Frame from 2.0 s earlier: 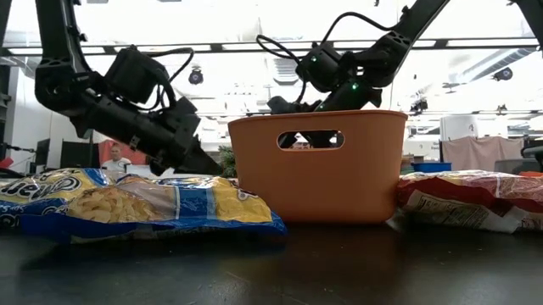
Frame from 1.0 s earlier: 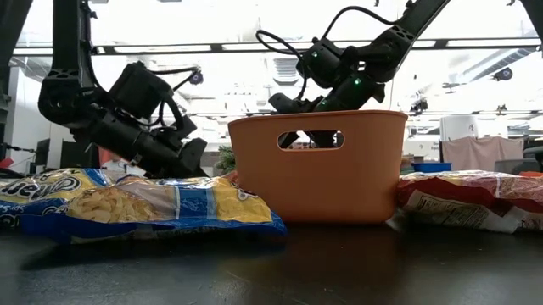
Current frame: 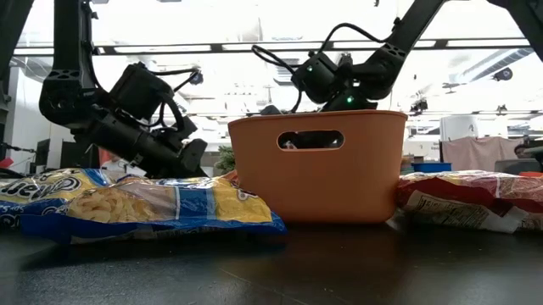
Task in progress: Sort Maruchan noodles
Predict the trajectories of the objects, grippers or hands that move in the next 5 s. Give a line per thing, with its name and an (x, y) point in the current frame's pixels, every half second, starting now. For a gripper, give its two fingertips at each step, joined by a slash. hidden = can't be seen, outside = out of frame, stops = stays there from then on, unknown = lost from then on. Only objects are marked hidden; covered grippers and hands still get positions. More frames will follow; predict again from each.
orange ramen packet: (238, 186) (238, 186) (238, 180) (238, 172) (242, 124) (281, 101) (294, 91) (282, 68) (259, 70) (235, 80) (211, 90)
left gripper: (209, 191)/(216, 184) (209, 191)/(216, 184) (209, 188)/(215, 181) (213, 169)/(215, 165) (205, 114)/(207, 109) (204, 87)/(204, 83) (202, 75)/(203, 70) (185, 34)/(186, 30) (171, 22)/(171, 19) (157, 20)/(157, 16) (143, 17)/(143, 14)
right gripper: (266, 169)/(300, 172) (249, 172)/(277, 179) (239, 171)/(250, 180) (239, 160)/(249, 168) (239, 108)/(254, 116) (277, 86)/(286, 89) (293, 77)/(299, 76) (282, 54)/(289, 53) (259, 58)/(267, 57) (234, 69)/(243, 69) (210, 80)/(219, 81)

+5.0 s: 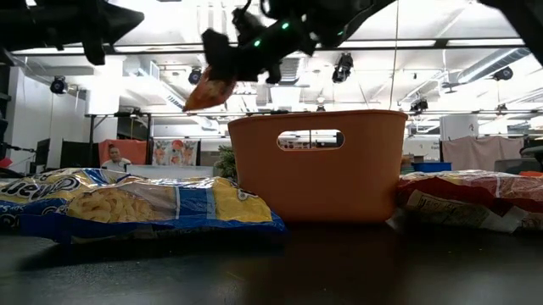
orange ramen packet: (211, 90) (205, 129) (205, 151) (204, 157) (202, 160) (200, 163) (203, 161) stops
left gripper: (143, 17)/(143, 14) (137, 13)/(137, 9) (136, 14)/(136, 10) (137, 15)/(137, 10) (137, 15)/(137, 11) (137, 15)/(137, 11) (139, 20)/(139, 16) (145, 32)/(145, 27) (161, 60)/(161, 56) (180, 106)/(181, 103) (188, 146)/(190, 143)
right gripper: (210, 80)/(219, 81) (203, 121)/(213, 123) (204, 145)/(213, 146) (203, 152)/(214, 152) (200, 155)/(215, 155) (198, 158)/(216, 158) (199, 150)/(223, 148) (207, 127)/(227, 125) (214, 103)/(230, 105) (238, 80)/(250, 88) (267, 69)/(276, 80)

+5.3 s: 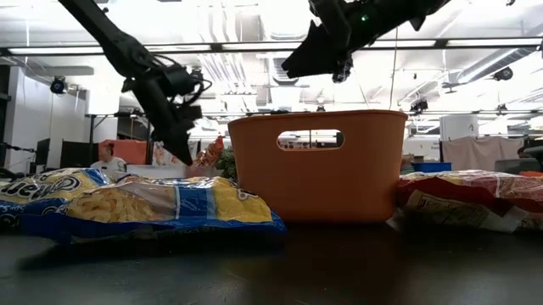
left gripper: (189, 165)/(192, 163) (193, 167)/(196, 165) (192, 167)/(196, 165) (184, 164)/(188, 162) (164, 160)/(172, 161) (145, 156)/(156, 161) (137, 164)/(148, 166) (137, 173)/(147, 173) (134, 174)/(144, 174) (140, 167)/(149, 167) (169, 124)/(173, 120)
right gripper: (283, 67)/(289, 77) (282, 64)/(288, 73) (279, 56)/(285, 65) (279, 59)/(286, 67) (280, 62)/(287, 69) (281, 64)/(289, 71) (282, 65)/(289, 72) (282, 65)/(289, 72) (281, 64)/(288, 70) (280, 62)/(287, 69) (288, 73)/(295, 84)

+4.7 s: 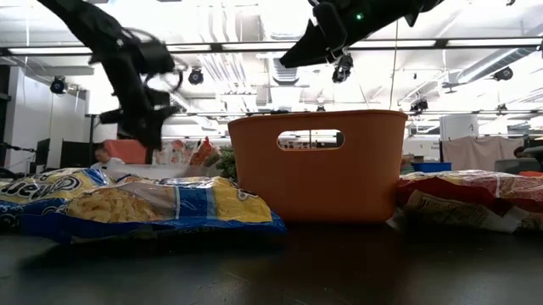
left gripper: (156, 151)/(161, 150) (177, 107)/(181, 101) (167, 84)/(171, 79) (169, 83)/(172, 78) (170, 82)/(175, 76) (175, 78)/(179, 72) (183, 68)/(187, 63) (184, 69)/(188, 63) (186, 68)/(189, 62) (187, 65)/(190, 59) (189, 62)/(191, 56)
right gripper: (279, 61)/(287, 68) (294, 80)/(301, 94) (353, 133)/(372, 138) (352, 163)/(379, 172) (350, 179)/(377, 188) (351, 184)/(375, 195) (351, 182)/(372, 197) (349, 180)/(368, 195) (344, 179)/(360, 193) (338, 179)/(350, 191) (332, 176)/(340, 185)

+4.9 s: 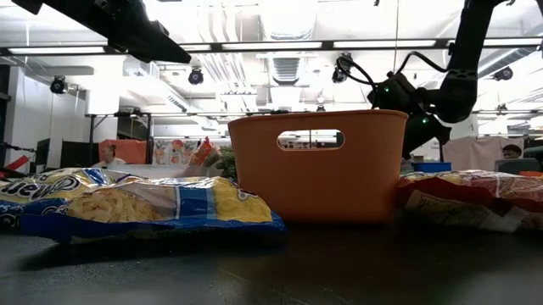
red Maruchan roast beef ramen packet: hidden hidden (316, 155) (311, 86) (325, 65) (342, 86) (344, 100) (336, 102) (331, 127) (325, 153) (321, 166)
left gripper: (188, 63)/(191, 57) (190, 61)/(193, 55) (193, 58)/(195, 53) (191, 65)/(194, 59) (191, 70)/(193, 64) (194, 73)/(197, 66) (197, 74)/(201, 67) (199, 74)/(203, 67) (200, 74)/(204, 67) (200, 74)/(204, 67) (197, 77)/(201, 70)
right gripper: (333, 180)/(341, 190) (328, 159)/(335, 168) (322, 139)/(328, 147) (313, 66)/(321, 69) (317, 40)/(325, 39) (327, 66)/(325, 50) (328, 82)/(321, 58) (322, 83)/(315, 58) (318, 107)/(311, 77) (314, 111)/(307, 71) (308, 93)/(303, 54)

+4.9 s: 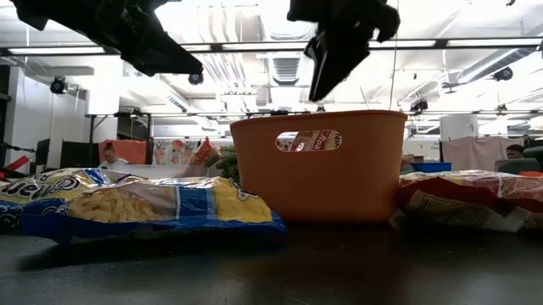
blue and yellow egg noodle bag: (154, 210) (154, 210) (154, 210) (154, 210) (154, 210) (154, 210) (168, 210) (168, 210) (143, 208) (133, 208) (133, 208)
left gripper: (200, 74)/(204, 67) (184, 91)/(189, 82) (138, 125)/(146, 117) (99, 161)/(107, 158) (92, 177)/(105, 173) (93, 187)/(111, 181) (95, 193)/(117, 186) (103, 191)/(134, 180) (102, 169)/(118, 164) (131, 166)/(137, 162) (143, 172)/(149, 168)
right gripper: (311, 101)/(305, 54) (296, 63)/(295, 52) (304, 37)/(305, 33) (308, 35)/(309, 31) (308, 37)/(309, 32) (309, 39)/(309, 34) (309, 40)/(310, 35) (309, 40)/(310, 35) (308, 39)/(308, 34) (297, 51)/(296, 45) (268, 86)/(264, 79)

